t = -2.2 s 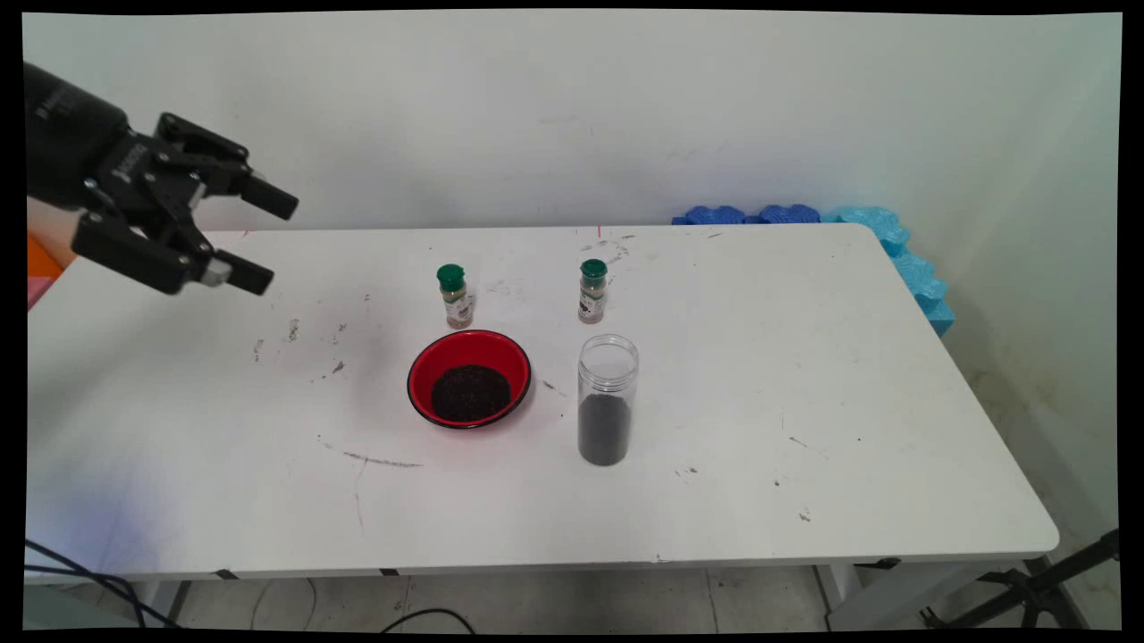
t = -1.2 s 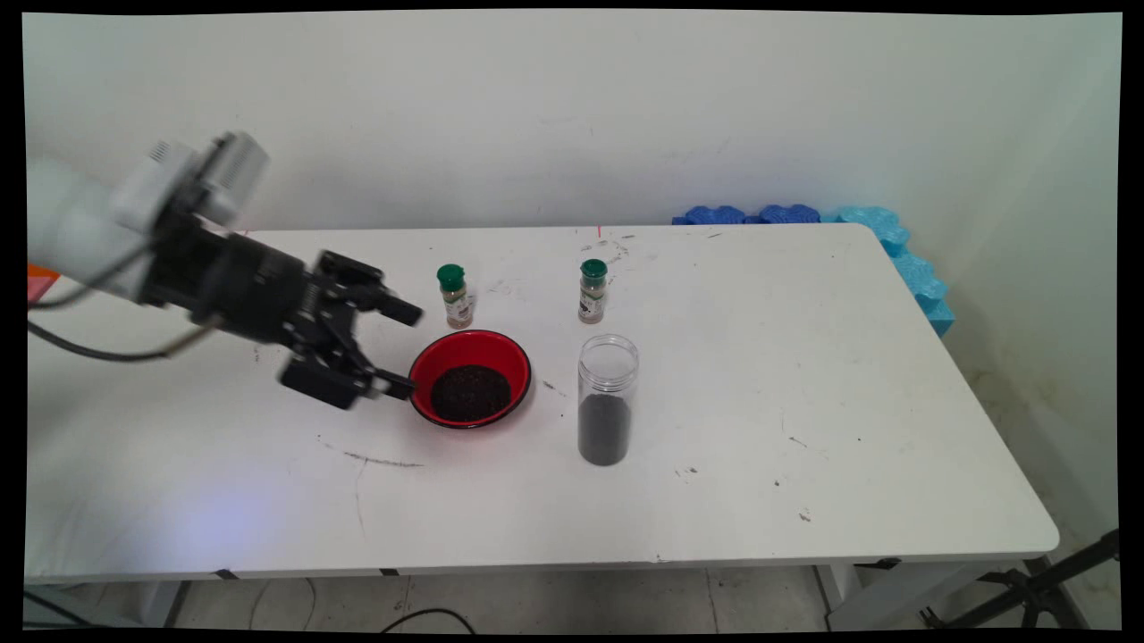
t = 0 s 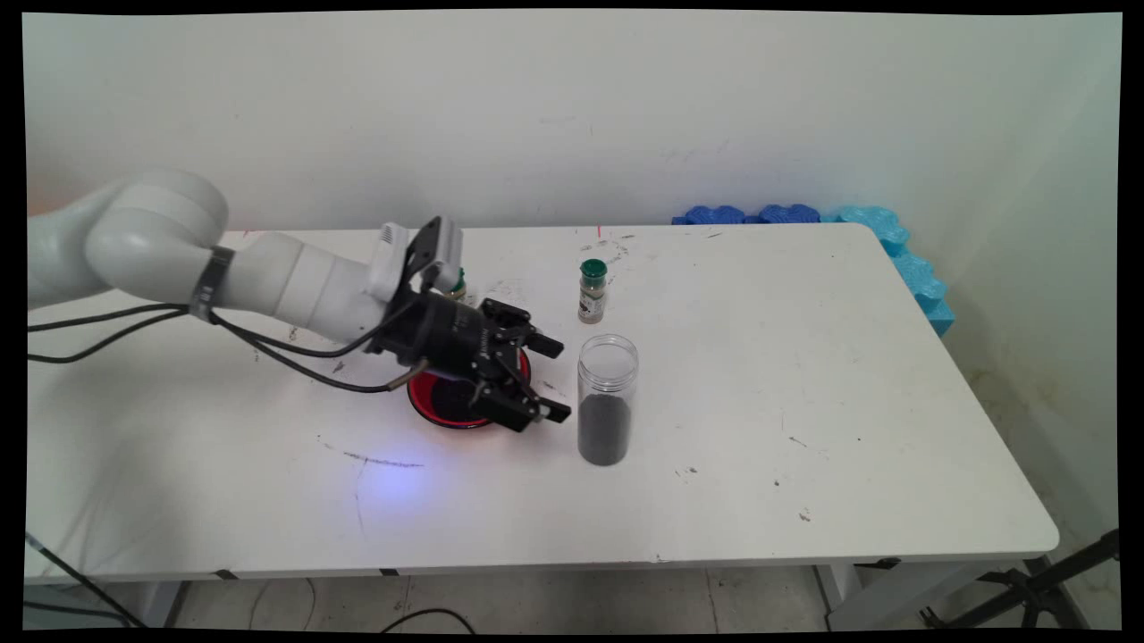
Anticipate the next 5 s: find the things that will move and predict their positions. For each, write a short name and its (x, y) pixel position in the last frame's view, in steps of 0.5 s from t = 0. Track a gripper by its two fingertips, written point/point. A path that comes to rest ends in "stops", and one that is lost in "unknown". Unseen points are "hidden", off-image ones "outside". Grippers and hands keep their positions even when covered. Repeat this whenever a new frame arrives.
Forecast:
clear jar with dark grains: (606, 400) (606, 400) (606, 400) (607, 401) (596, 394) (554, 373) (495, 351) (437, 329) (395, 311) (361, 307) (342, 330)
black robot gripper: (567, 414)/(561, 350) (590, 417)/(584, 355) (606, 419)/(599, 357) (616, 412)/(610, 363) (607, 402)/(601, 358) (565, 382)/(561, 334) (500, 356)/(501, 306) (438, 328)/(443, 277) (393, 308)/(405, 260) (358, 307)/(375, 260) (341, 326)/(356, 285)

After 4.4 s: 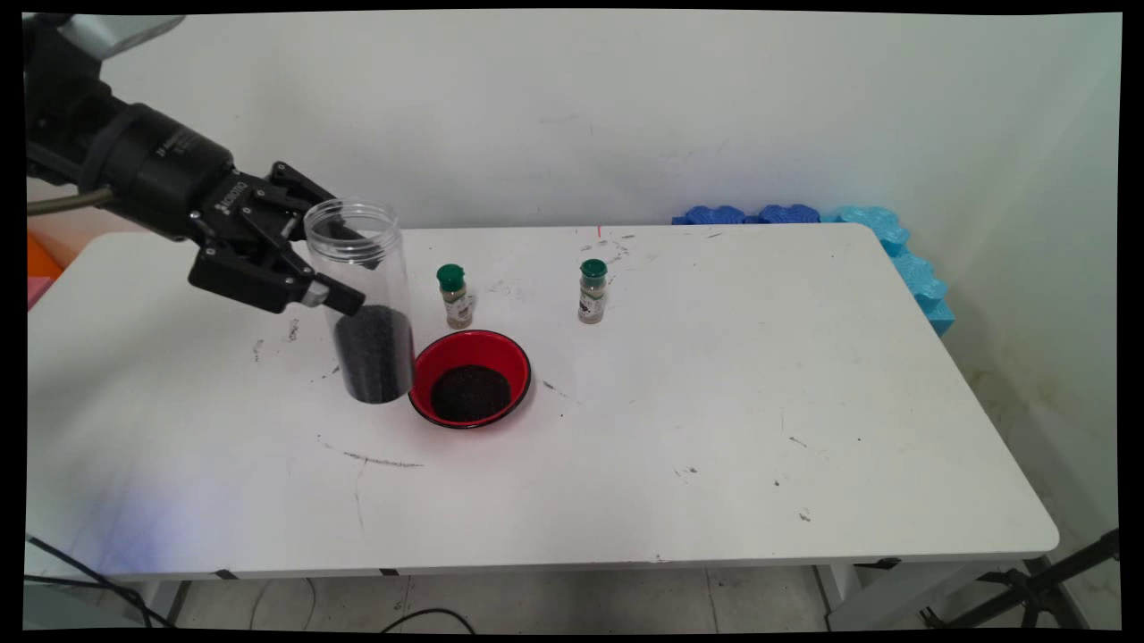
clear jar with dark grains: (365, 302) (346, 325) (339, 352) (351, 382) (367, 400) (394, 392) (420, 378) (438, 369) (454, 361) (470, 351) (488, 338)
black robot gripper: (361, 304)/(379, 255) (344, 323)/(360, 280) (341, 341)/(353, 306) (359, 359)/(365, 336) (380, 365)/(378, 361) (407, 347)/(392, 368) (428, 326)/(402, 361) (440, 312)/(412, 359) (451, 304)/(422, 358) (464, 299)/(435, 357) (479, 293)/(450, 354)

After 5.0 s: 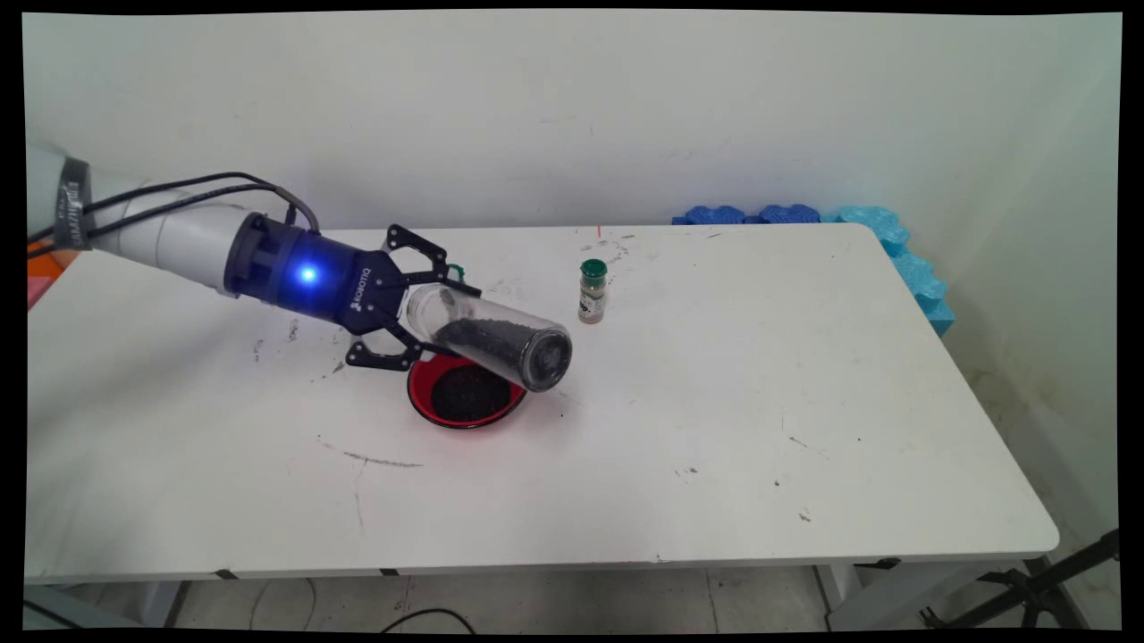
clear jar with dark grains: (488, 338) (499, 331) (506, 325) (506, 328) (502, 337) (498, 345) (497, 349) (498, 344) (503, 329) (511, 312) (520, 294)
black robot gripper: (479, 293)/(450, 354) (488, 288)/(461, 351) (494, 285)/(467, 349) (495, 288)/(467, 351) (494, 293)/(466, 355) (493, 297)/(463, 356) (492, 298)/(466, 349) (497, 296)/(474, 335) (507, 287)/(493, 310) (518, 279)/(510, 285) (529, 271)/(521, 255)

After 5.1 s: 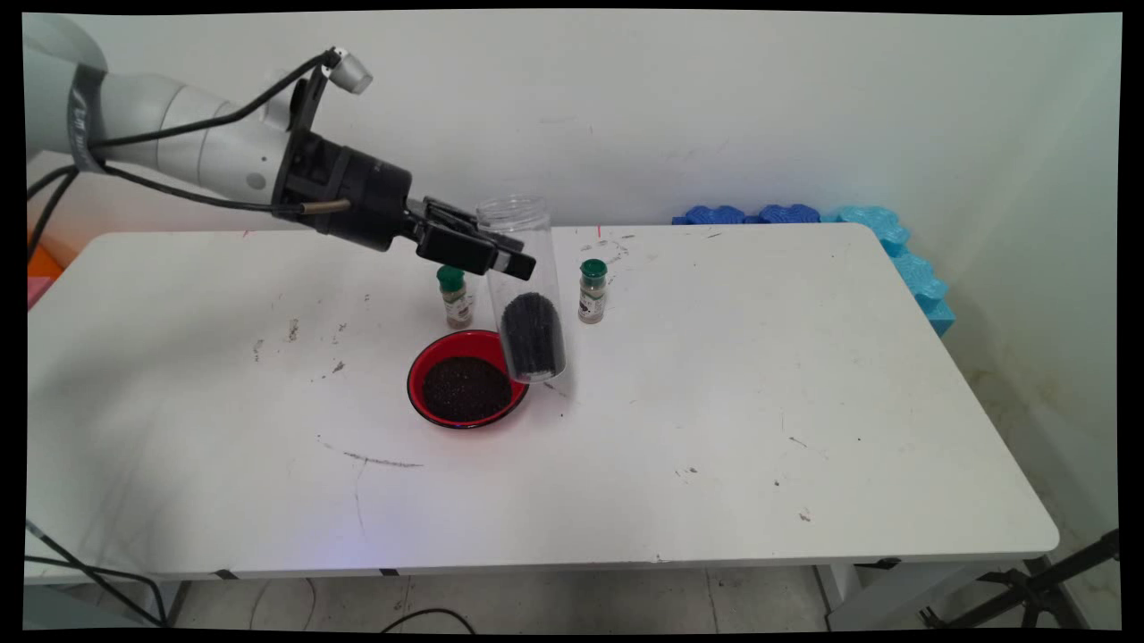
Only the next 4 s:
clear jar with dark grains: (522, 291) (538, 269) (549, 260) (557, 259) (570, 295) (597, 325) (618, 345) (632, 361) (639, 375)
black robot gripper: (531, 270)/(522, 250) (546, 261)/(538, 229) (556, 259)/(549, 218) (564, 262)/(559, 215) (579, 298)/(576, 252) (609, 330)/(602, 284) (632, 350)/(622, 305) (648, 368)/(636, 323) (655, 382)/(642, 339)

